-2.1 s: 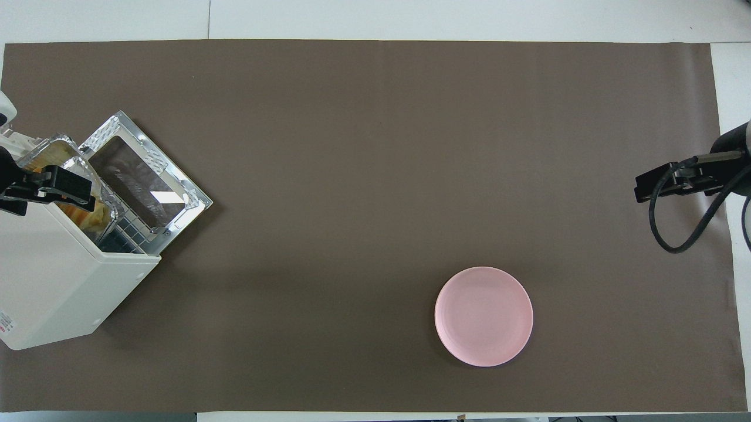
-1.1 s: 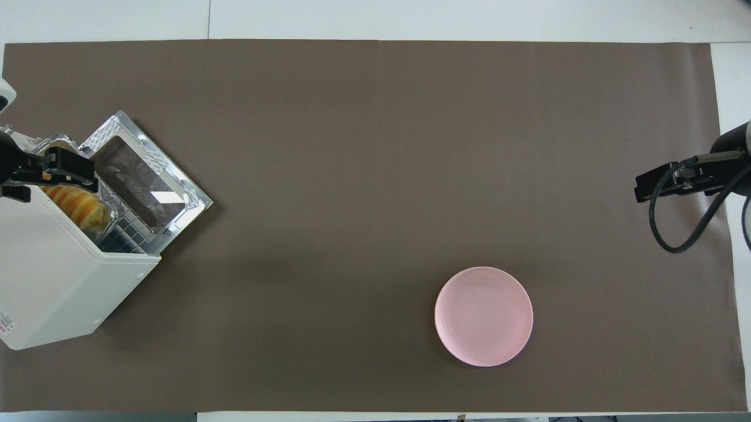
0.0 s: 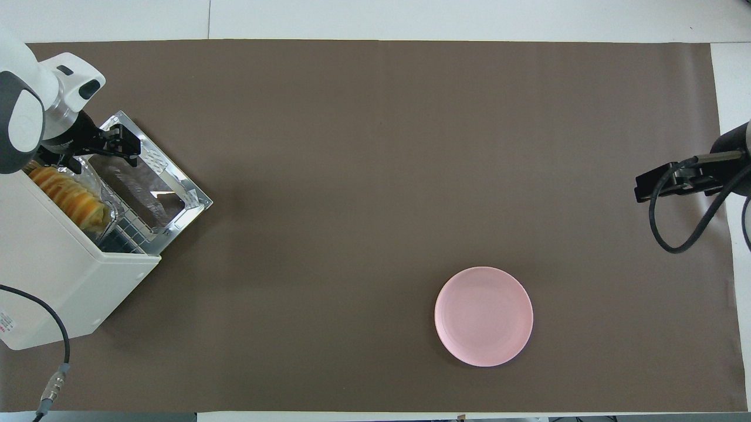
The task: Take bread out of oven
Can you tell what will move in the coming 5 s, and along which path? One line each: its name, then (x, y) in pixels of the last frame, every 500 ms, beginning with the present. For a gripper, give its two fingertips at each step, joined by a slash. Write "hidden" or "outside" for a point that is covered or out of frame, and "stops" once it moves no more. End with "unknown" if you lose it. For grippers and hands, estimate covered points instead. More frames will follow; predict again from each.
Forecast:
foil tray: (66, 191) (66, 191) (66, 191) (66, 191) (83, 179) (170, 170) (269, 170) (315, 191) (333, 209) (345, 222) (346, 223)
golden bread roll: (68, 196) (68, 196) (68, 196) (67, 194) (84, 173) (172, 163) (266, 166) (309, 186) (327, 203) (340, 213) (341, 215)
robot's left gripper: (130, 160)/(78, 167) (136, 182)/(87, 189) (132, 198)/(106, 202) (117, 208)/(113, 209) (126, 185)/(123, 185) (216, 161)/(213, 162) (326, 201)/(323, 201) (357, 242)/(355, 242) (359, 245)/(357, 244) (383, 251)/(366, 249) (362, 215)/(314, 216)

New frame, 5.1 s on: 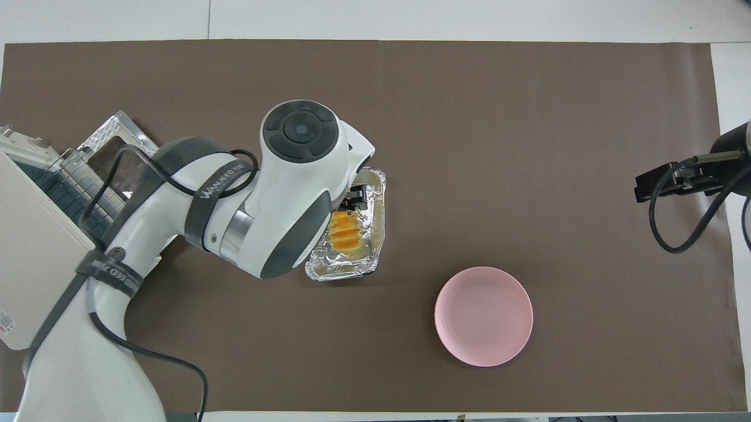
foil tray: (346, 223) (346, 223) (346, 223) (346, 223) (346, 223) (347, 223) (349, 224) (345, 224) (359, 204) (449, 181) (488, 187)
golden bread roll: (341, 215) (341, 215) (341, 215) (341, 215) (341, 215) (342, 216) (343, 217) (340, 217) (355, 197) (441, 176) (477, 183)
robot's left gripper: (345, 207)/(296, 211) (231, 177)/(174, 191) (166, 184)/(106, 197) (134, 193)/(70, 205) (95, 200)/(32, 209) (92, 208)/(28, 215) (99, 207)/(35, 214) stops
robot's right gripper: (706, 190)/(642, 196) (705, 190)/(641, 196) (634, 185)/(575, 192) (464, 186)/(416, 185) (393, 217)/(353, 204) (393, 231)/(355, 219) (390, 235)/(361, 225) (380, 235)/(363, 228) (375, 220)/(375, 220) (480, 180)/(479, 180) (518, 202)/(516, 202)

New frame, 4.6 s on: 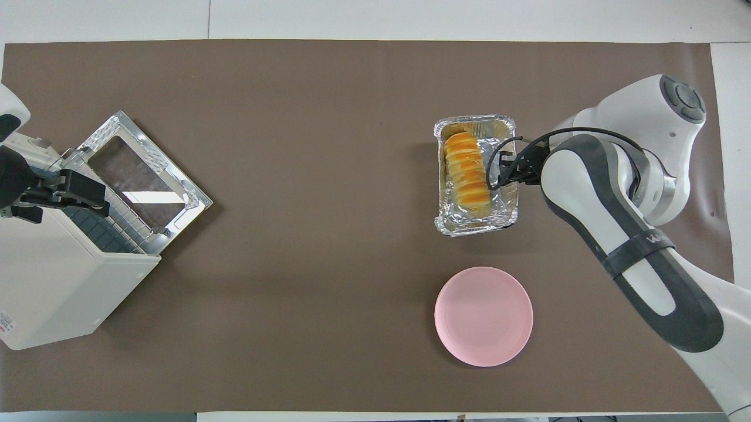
foil tray: (476, 176) (492, 191) (499, 198) stops
golden bread roll: (467, 171) (481, 186) (487, 193) (486, 193) (485, 191) (498, 207) (502, 265) (486, 318) (484, 313) stops
robot's right gripper: (504, 183)/(503, 183) (519, 203)/(511, 201) (534, 188)/(495, 184) (511, 197)/(472, 193) (495, 201)/(479, 199) (499, 194)/(495, 194) (518, 270)/(513, 270) (491, 330)/(487, 330) (491, 323)/(481, 322) (519, 286)/(474, 284) (616, 225)/(560, 226)

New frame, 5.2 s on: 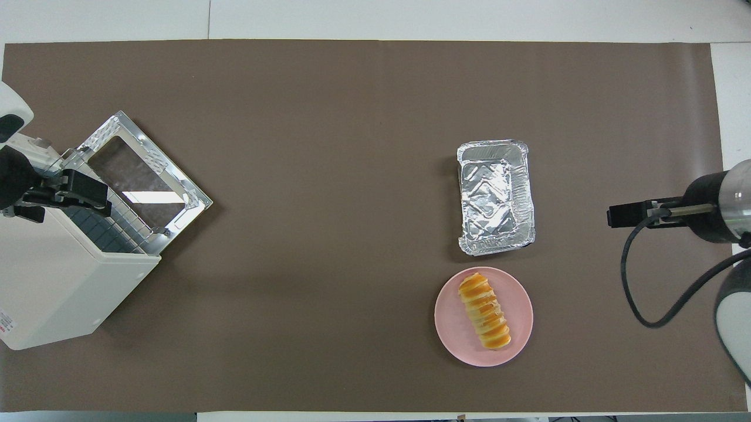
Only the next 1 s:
robot's right gripper: (674, 216)/(612, 219) (717, 197)/(650, 200) (716, 199)/(649, 202)

